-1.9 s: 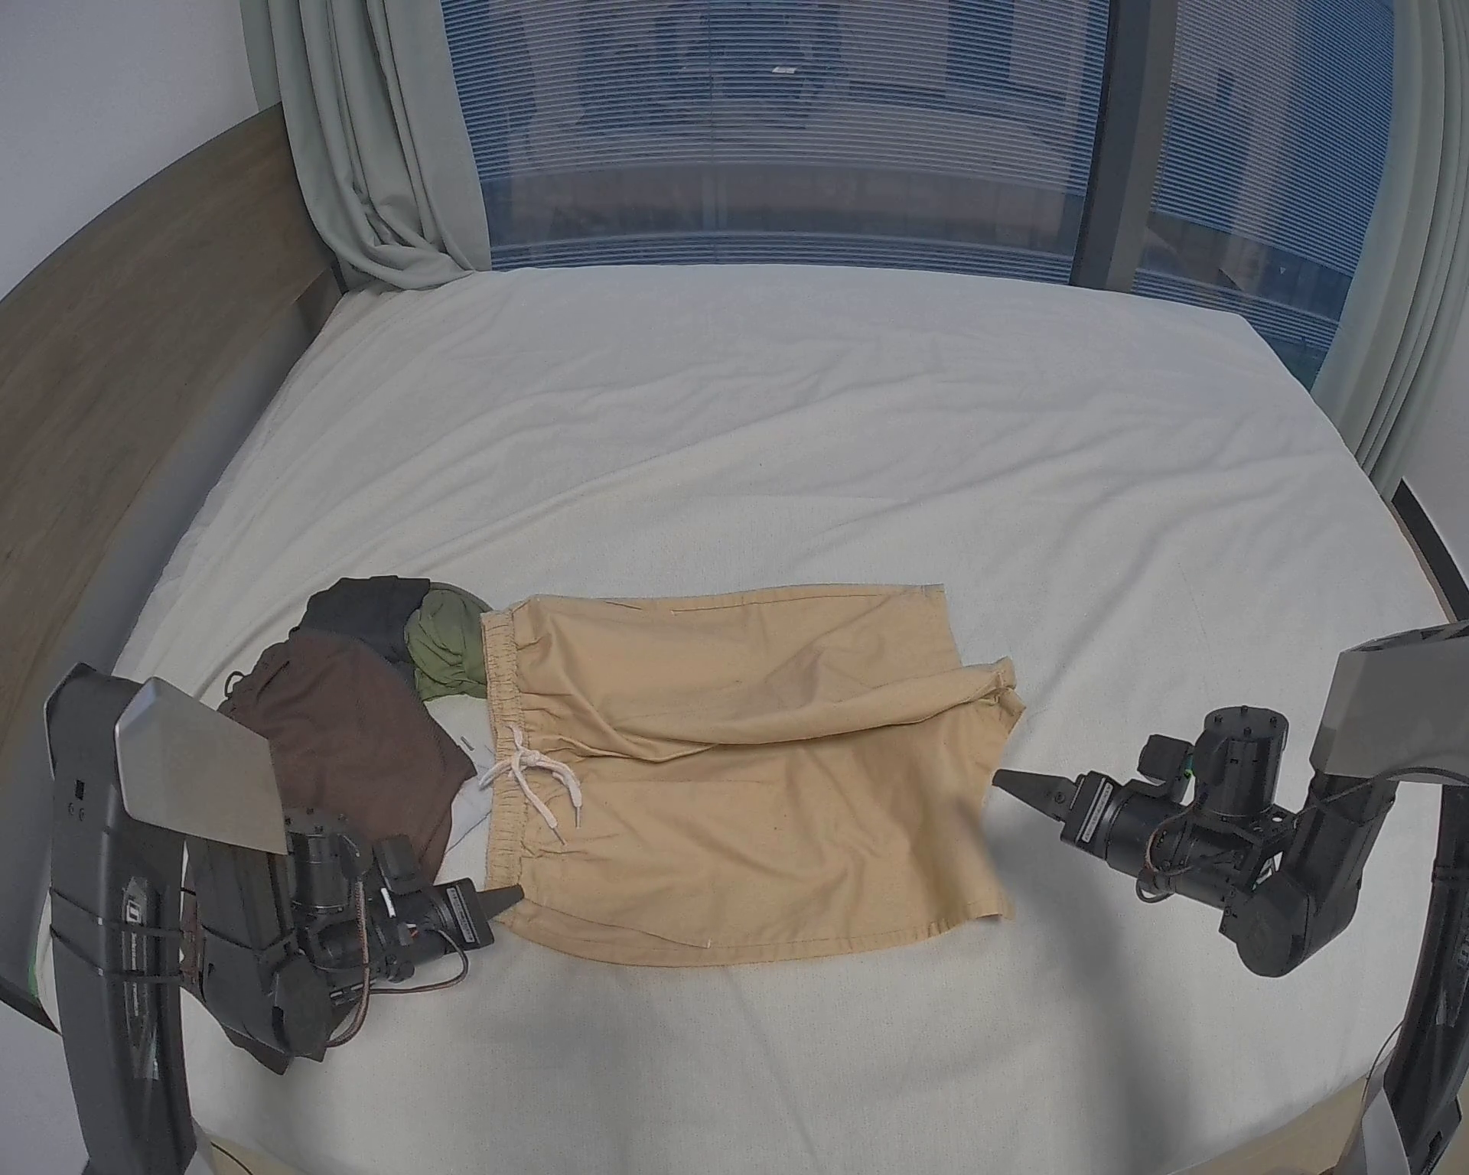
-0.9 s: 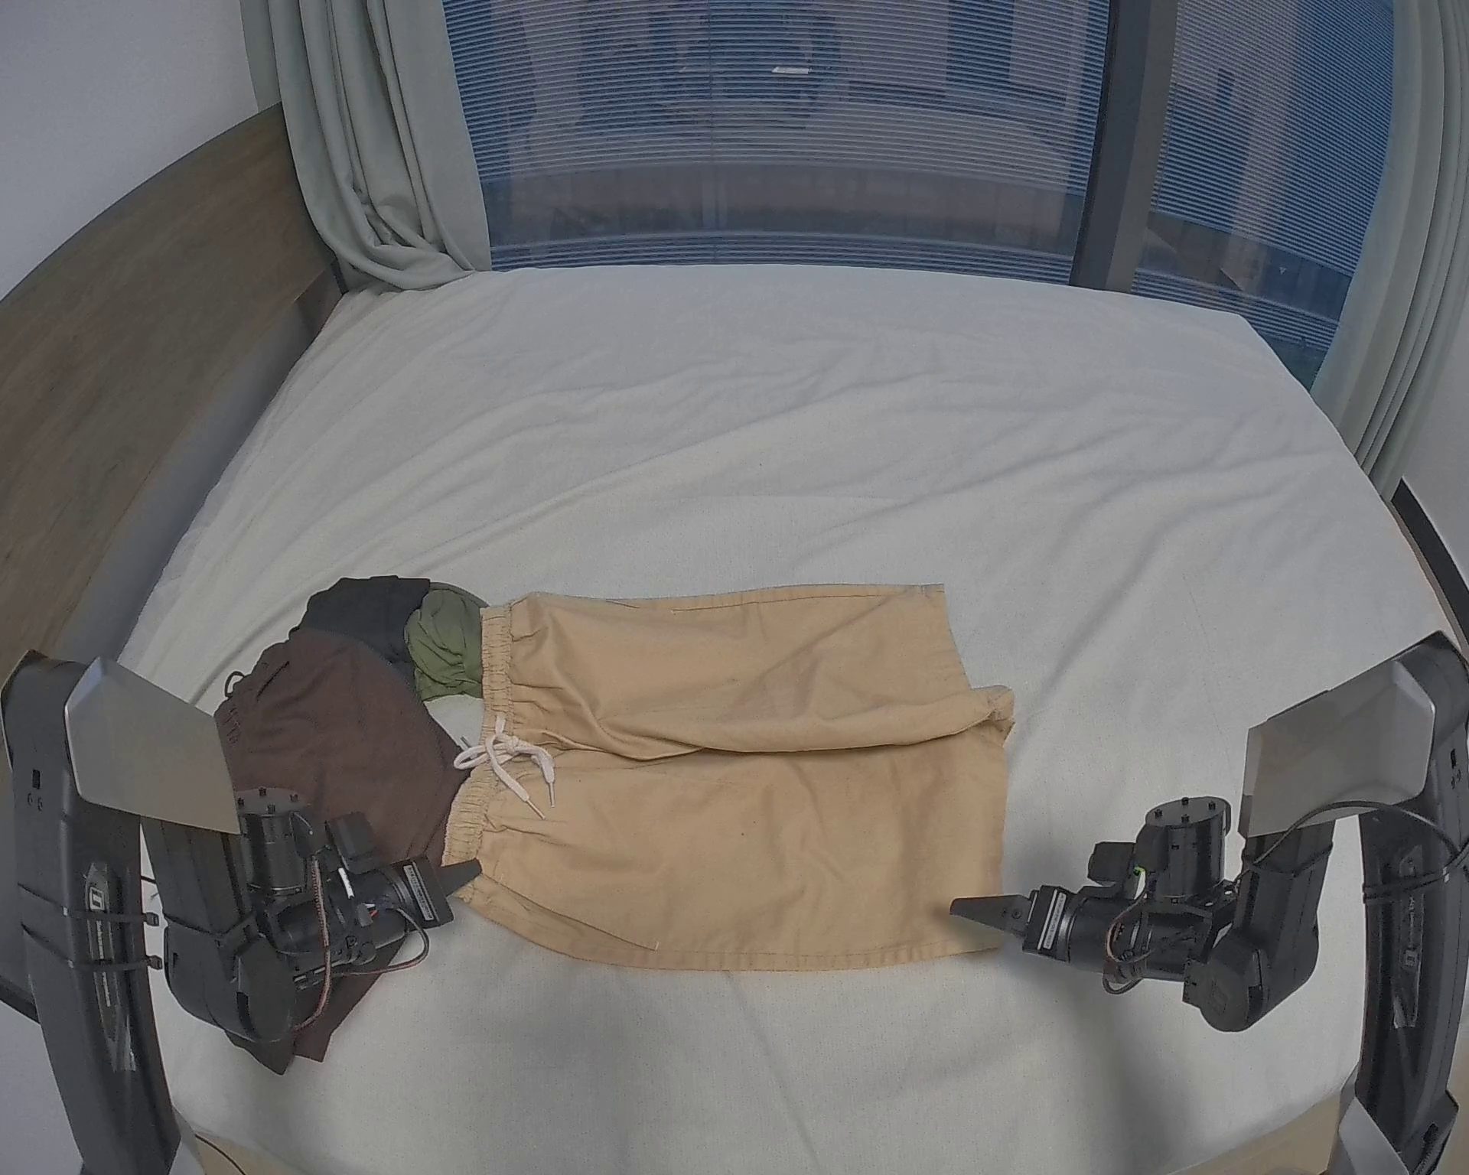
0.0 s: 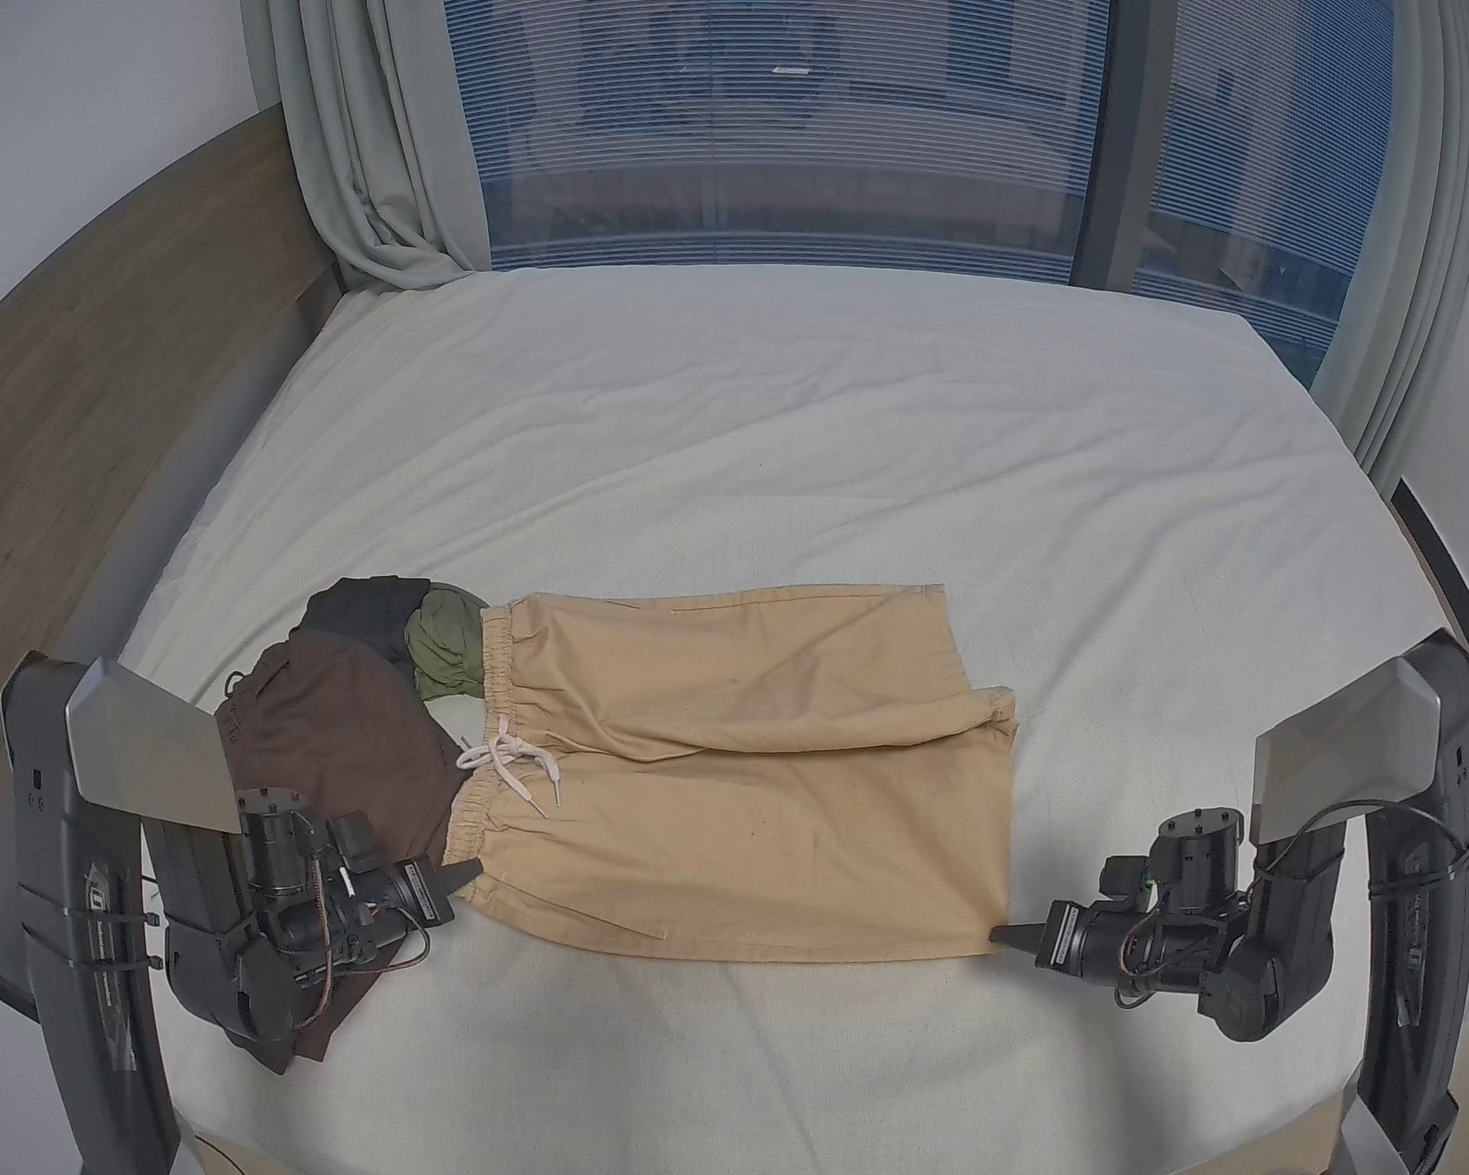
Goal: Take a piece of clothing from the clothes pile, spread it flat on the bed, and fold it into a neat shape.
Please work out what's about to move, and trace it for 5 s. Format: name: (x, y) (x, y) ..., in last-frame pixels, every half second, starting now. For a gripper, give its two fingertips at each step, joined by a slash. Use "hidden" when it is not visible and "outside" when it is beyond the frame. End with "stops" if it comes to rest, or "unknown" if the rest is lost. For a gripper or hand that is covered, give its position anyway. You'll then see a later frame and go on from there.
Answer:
tan drawstring shorts: (737, 776) (748, 787) (748, 787) (748, 797) (748, 808) (760, 842) (762, 838) (755, 799) (746, 766) (751, 741) (754, 721)
robot's left gripper: (469, 863)/(475, 861) (484, 883)/(490, 882) (483, 883)/(488, 881) (481, 877)/(487, 876) (471, 915)/(477, 914) (460, 972)/(466, 973) (462, 964)/(468, 965) (470, 880)/(476, 879) (466, 830)/(472, 829) (468, 802)/(473, 800) (464, 780)/(469, 777)
robot's right gripper: (1001, 931)/(1005, 932) (1005, 928)/(1044, 934) (967, 934)/(1032, 940) (992, 952)/(996, 952) (1026, 975)/(1031, 975) (1047, 1011)/(1051, 1010) (1053, 994)/(1057, 993) (1053, 880)/(1057, 880) (1048, 803)/(1052, 804) (1053, 683)/(1057, 685) (1041, 607)/(1046, 609)

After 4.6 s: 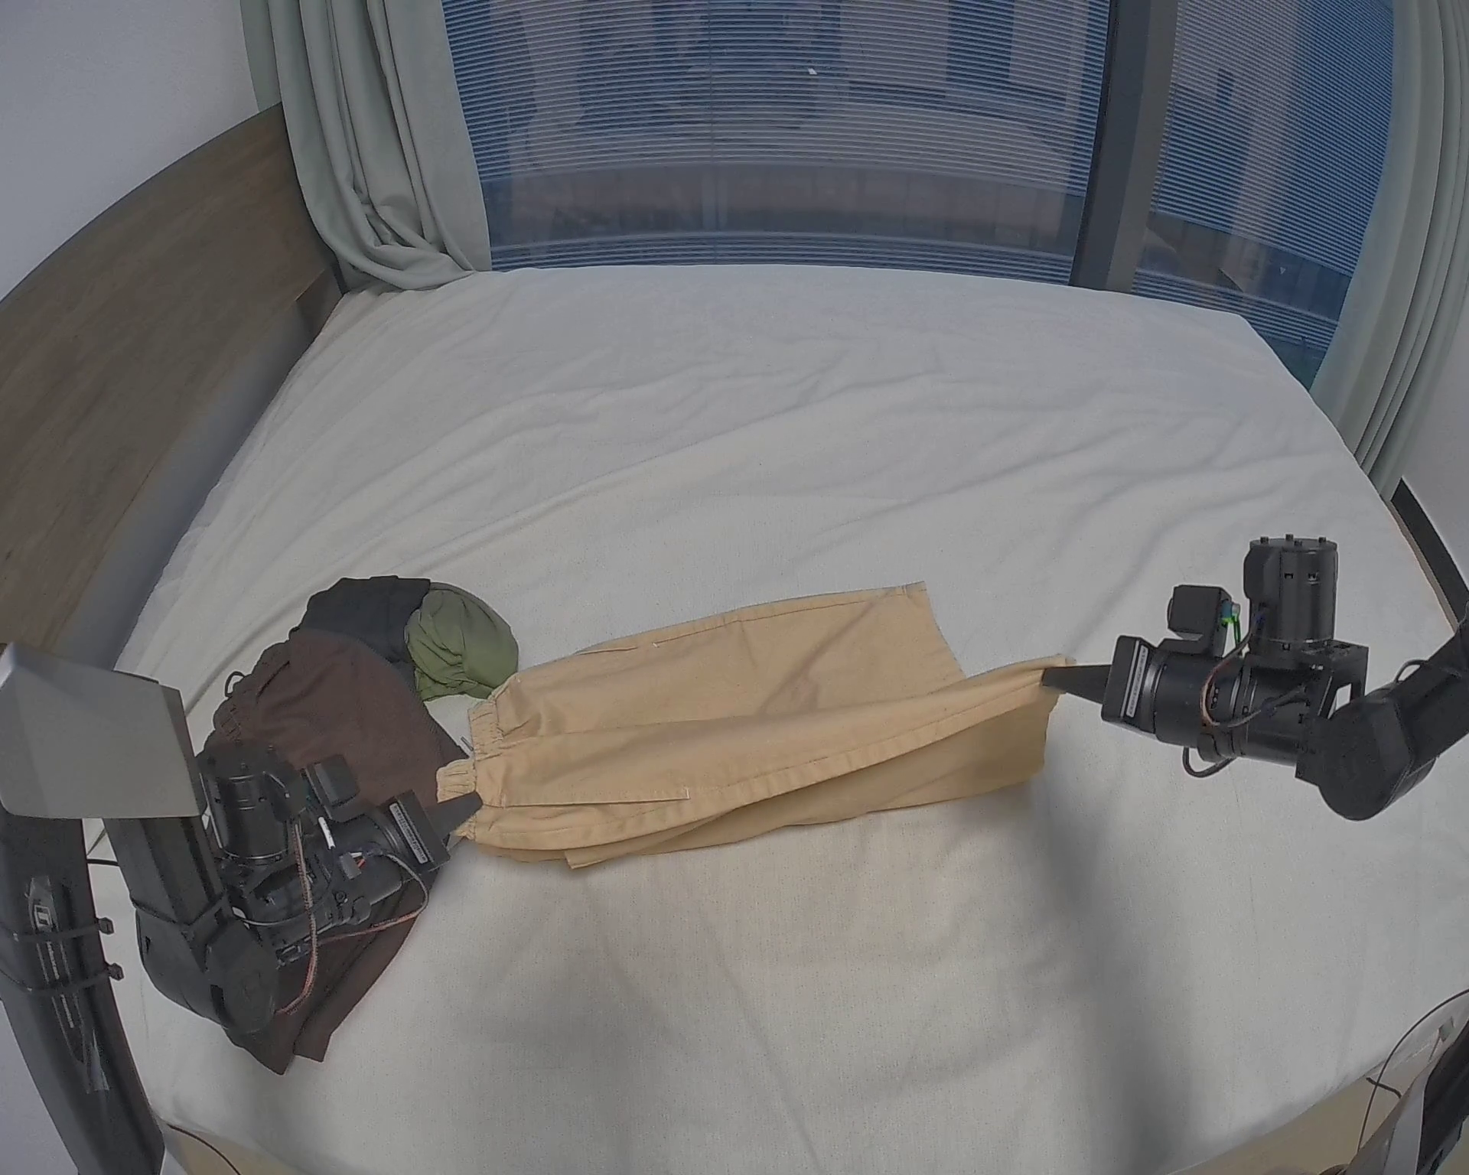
tan drawstring shorts: (753, 737) (755, 718) (762, 706) (764, 701) (763, 694) (748, 710) stops
robot's left gripper: (467, 798)/(472, 796) (464, 775)/(468, 771) (461, 751)/(466, 747) (459, 736)/(463, 732) (460, 727)/(465, 723) (430, 735)/(484, 684) (437, 730)/(492, 680) (441, 709)/(507, 680) (438, 727)/(511, 711) (443, 745)/(517, 733) (443, 748)/(517, 736)
robot's right gripper: (1053, 665)/(1057, 667) (1036, 593)/(1040, 596) (1003, 548)/(1008, 550) (970, 542)/(975, 545) (957, 534)/(962, 536) (924, 499)/(987, 540) (935, 543)/(1002, 587) (968, 620)/(1033, 659) (943, 708)/(1006, 739) (917, 739)/(976, 779) (909, 762)/(968, 802)

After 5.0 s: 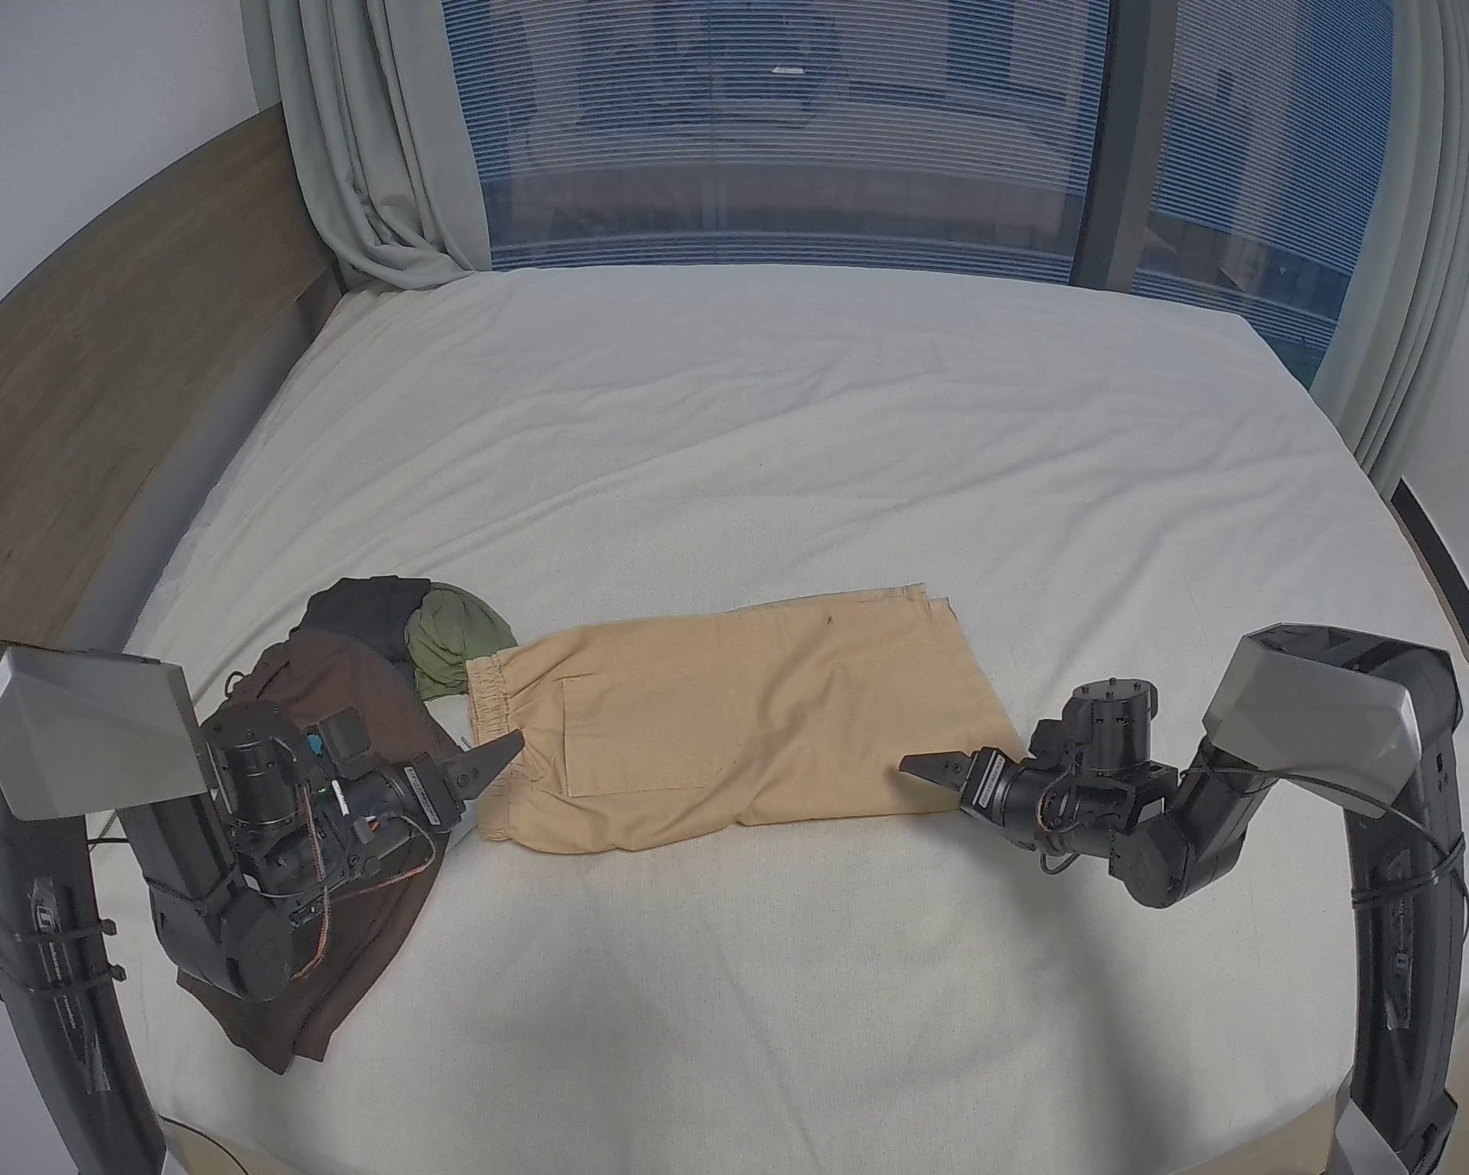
tan drawstring shorts: (744, 721) (744, 721) (743, 720) (744, 722) (760, 740) (791, 773) (817, 806) (824, 817) stops
robot's left gripper: (443, 748)/(517, 736) (439, 749)/(512, 736) (440, 746)/(512, 734) (440, 748)/(513, 735) (441, 754)/(513, 740) (449, 766)/(519, 751) (467, 775)/(534, 764) (488, 789)/(548, 781) (497, 812)/(556, 803) (515, 848)/(574, 838) (550, 862)/(609, 853)
robot's right gripper: (909, 762)/(968, 802) (908, 758)/(967, 798) (882, 711)/(937, 758) (887, 728)/(915, 751) (914, 761)/(917, 763) (966, 812)/(970, 814) (1009, 852)/(1014, 854) (968, 920)/(1048, 924) (894, 988)/(972, 971) (887, 897)/(951, 882) (916, 858)/(975, 851)

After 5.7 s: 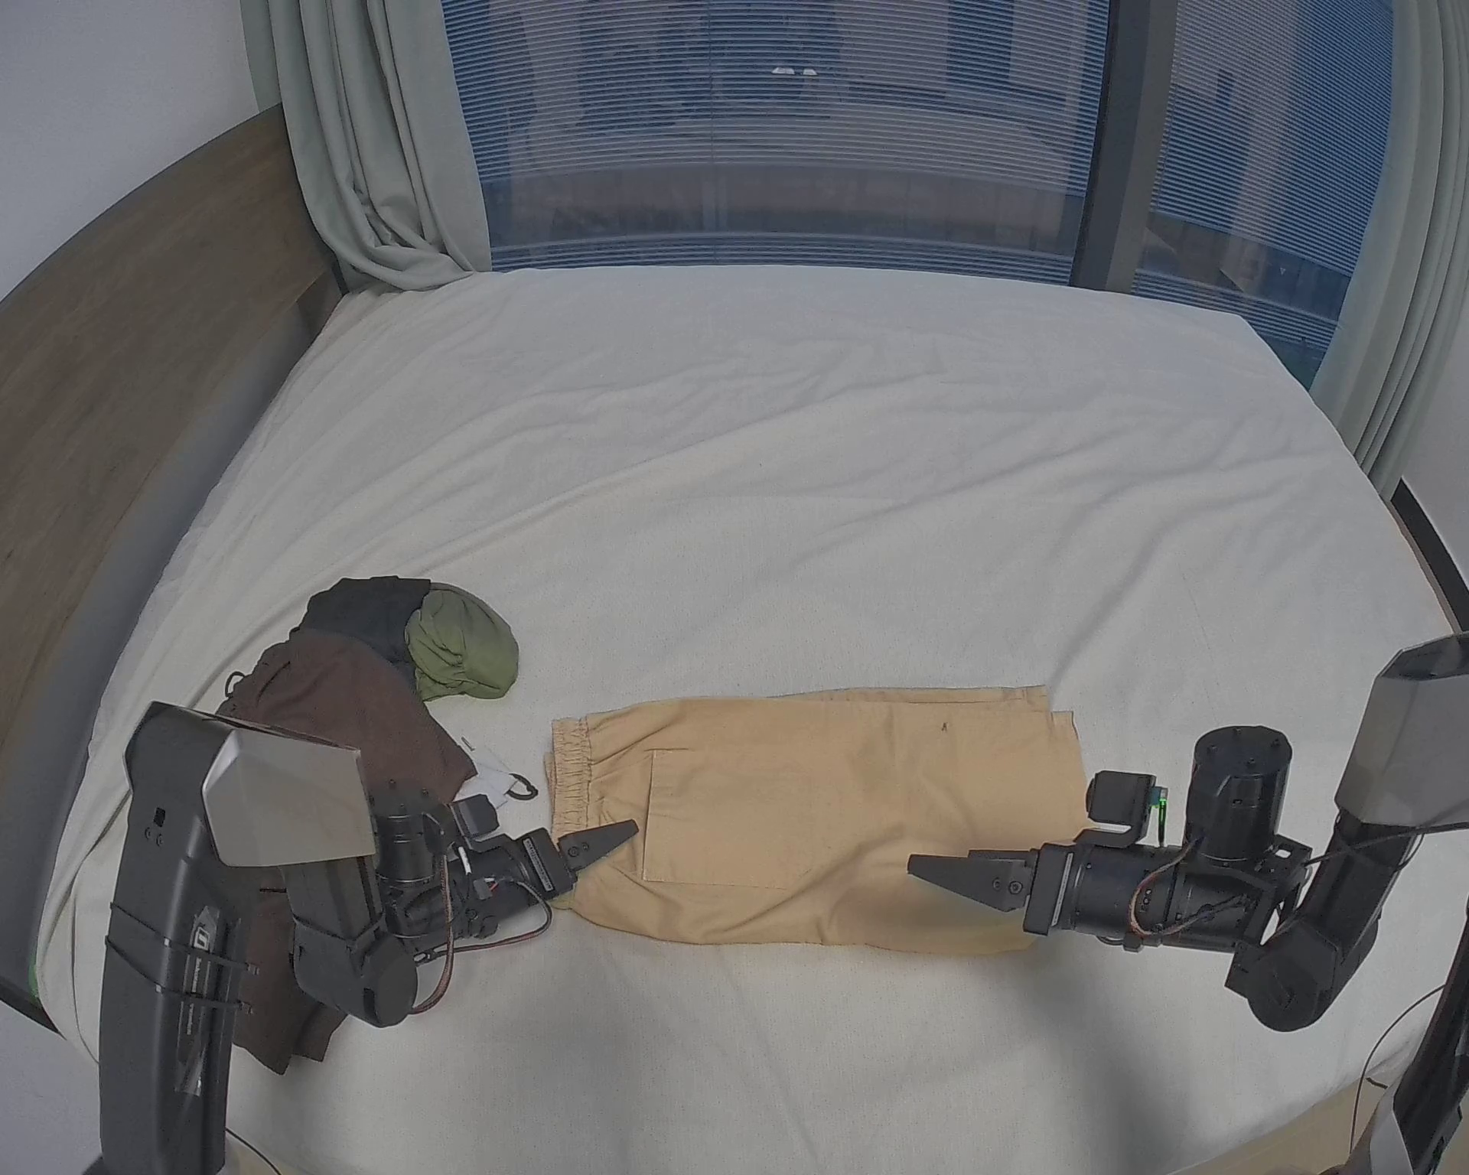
tan drawstring shorts: (826, 819) (827, 819) (815, 822) (796, 825) (760, 831) (702, 841) (662, 845) (653, 845) (676, 842) (707, 842) (739, 846)
robot's left gripper: (577, 849)/(631, 825) (604, 840)/(612, 836) (580, 828)/(588, 824) (567, 819)/(575, 815) (503, 802)/(511, 797) (442, 802)/(449, 798) (392, 798)/(398, 795) (385, 781)/(391, 777) (475, 770)/(482, 769) (589, 756)/(598, 756) (685, 776)/(694, 776)

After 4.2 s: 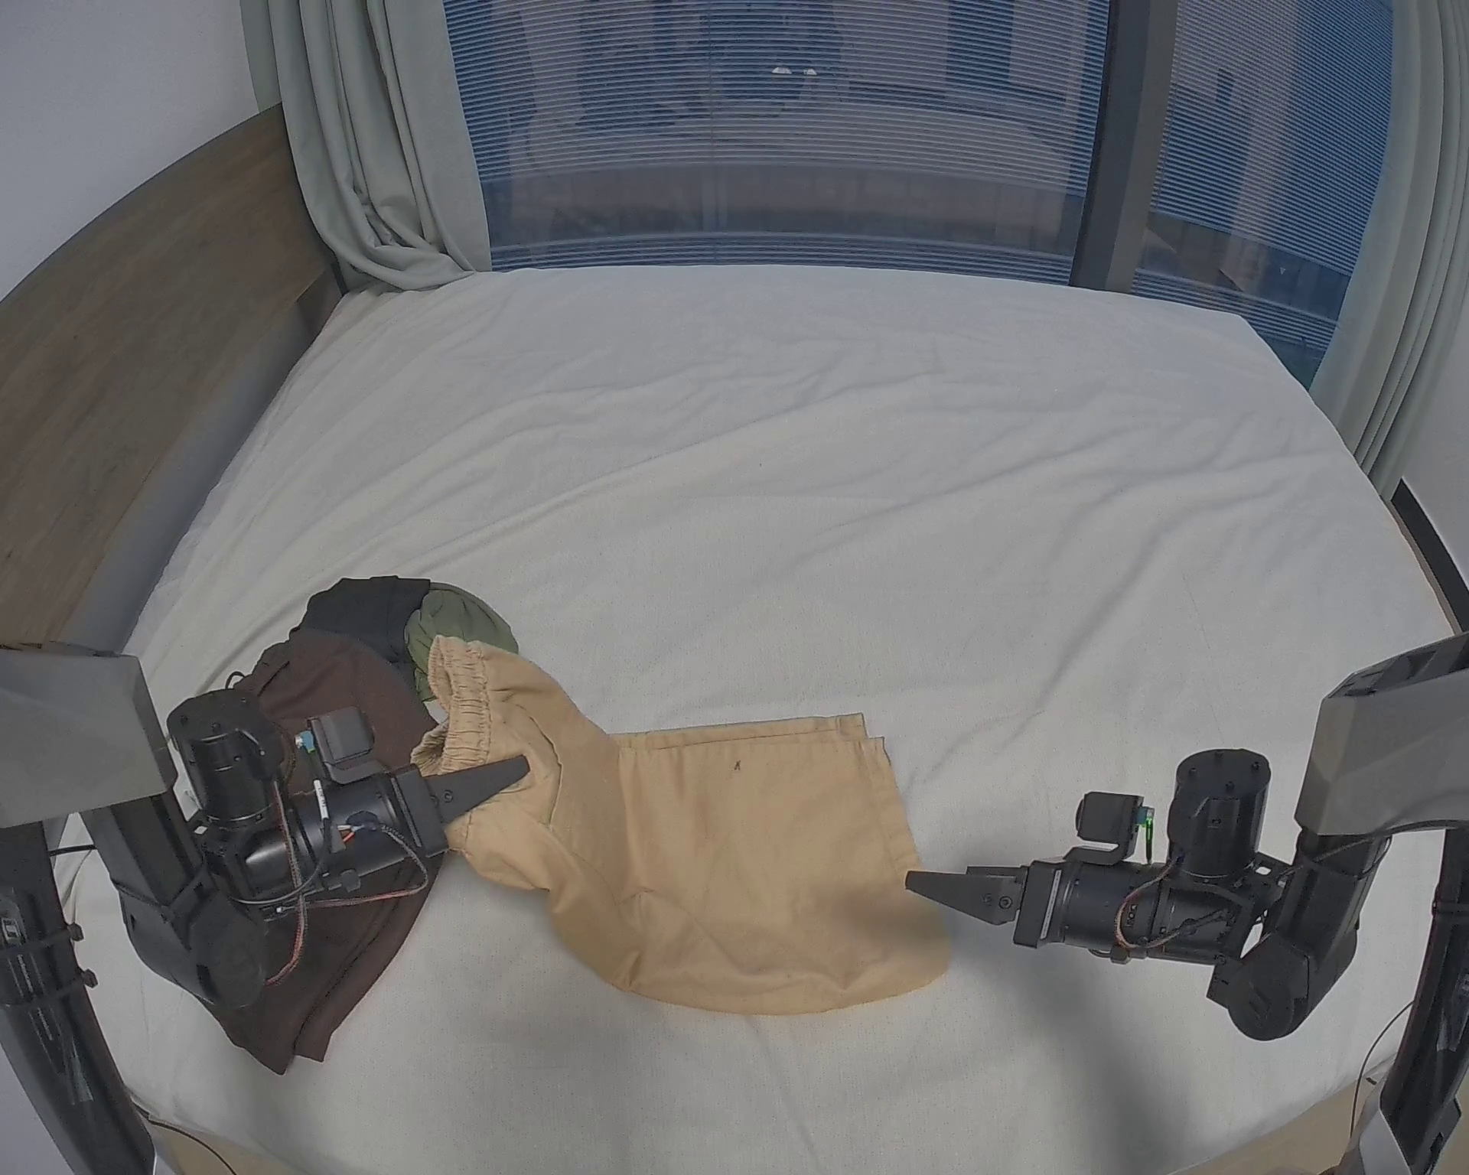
tan drawstring shorts: (689, 840) (720, 844) (751, 848) (783, 851) (783, 861) (795, 869) stops
robot's left gripper: (518, 762)/(525, 762) (633, 769)/(642, 769) (727, 775)/(736, 773) (773, 809)/(783, 808) (801, 832)/(813, 832) (763, 821)/(832, 817) (649, 782)/(712, 776) (551, 790)/(613, 807) (532, 794)/(595, 815) stops
robot's right gripper: (913, 872)/(972, 866) (914, 868)/(973, 861) (917, 861)/(976, 855) (922, 851)/(980, 846) (922, 849)/(980, 845) (923, 851)/(981, 846) (922, 856)/(980, 851) (926, 883)/(985, 877) (936, 939)/(1000, 928) (914, 931)/(973, 935) (872, 938)/(932, 945)

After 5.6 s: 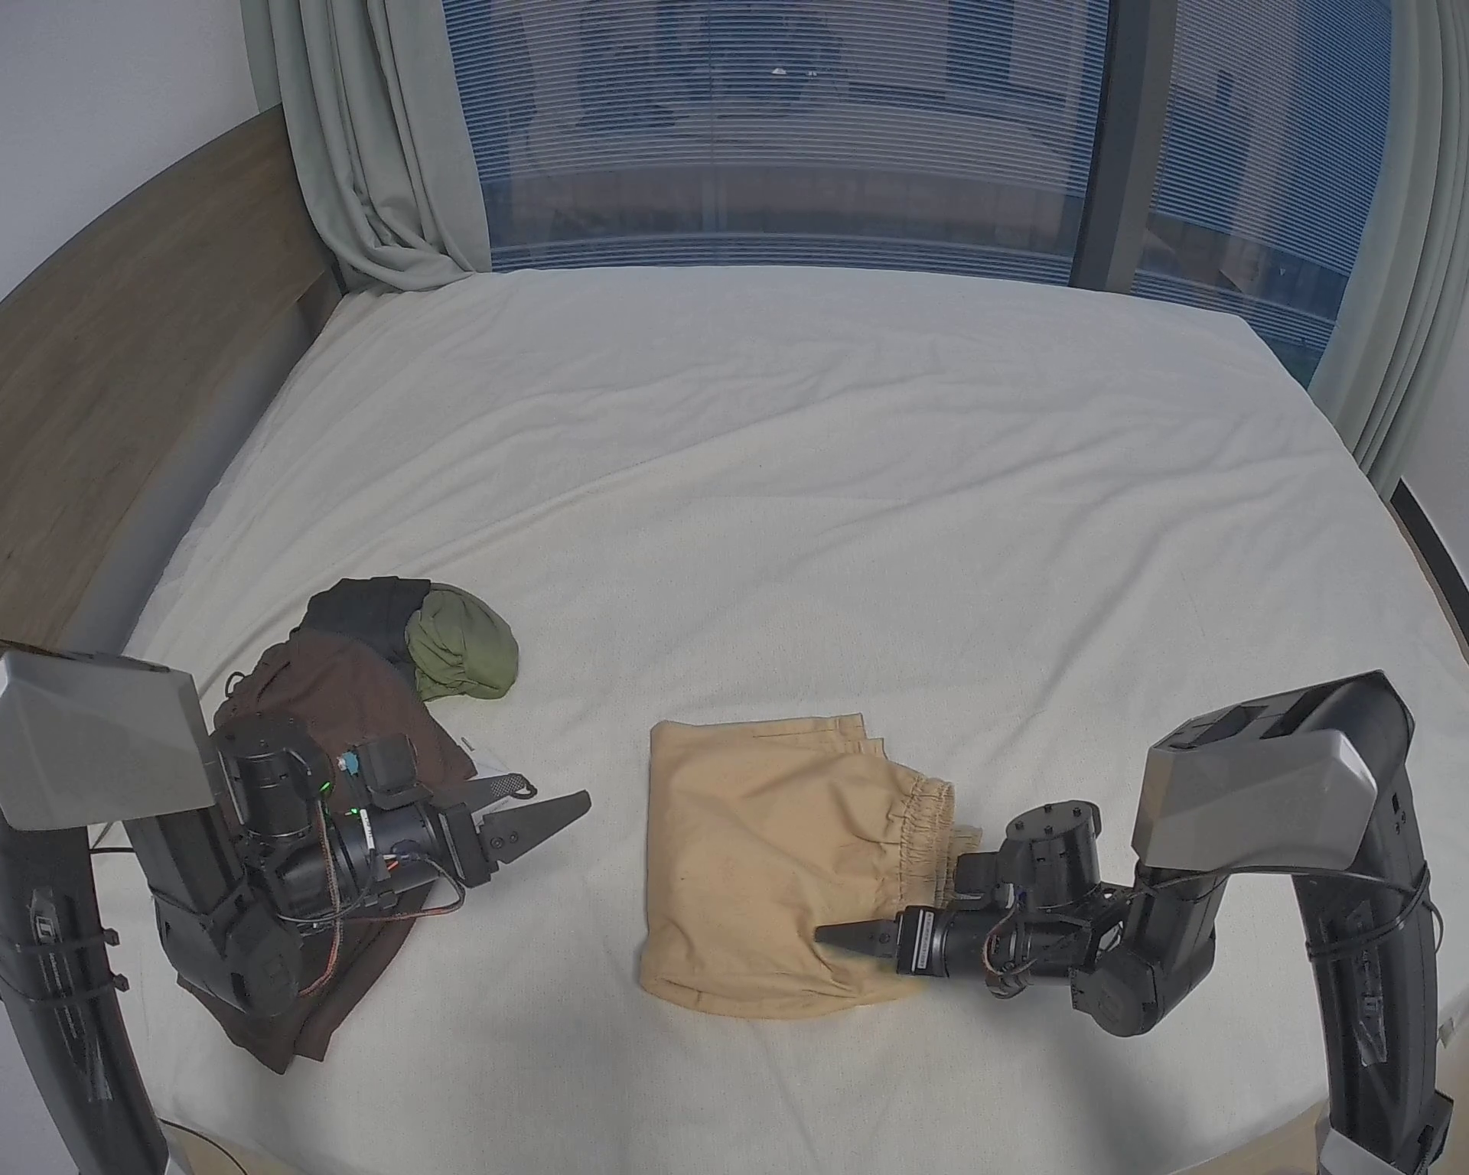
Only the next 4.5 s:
tan drawstring shorts: (796, 870) (787, 863) (778, 851) (779, 832) (779, 809) (773, 763) (769, 700) (765, 636) (765, 571) (774, 528)
robot's left gripper: (520, 777)/(583, 798) (516, 769)/(579, 790) (516, 768)/(578, 788) (515, 767)/(578, 787) (509, 766)/(570, 786) (503, 757)/(564, 776) (500, 753)/(560, 771) stops
robot's right gripper: (820, 925)/(889, 934) (844, 915)/(857, 917) (833, 873)/(847, 874) (825, 812)/(839, 814) (826, 782)/(839, 784) (810, 694)/(825, 699) (803, 573)/(818, 581) (798, 528)/(812, 538) (795, 495)/(809, 504) (806, 457)/(819, 467)

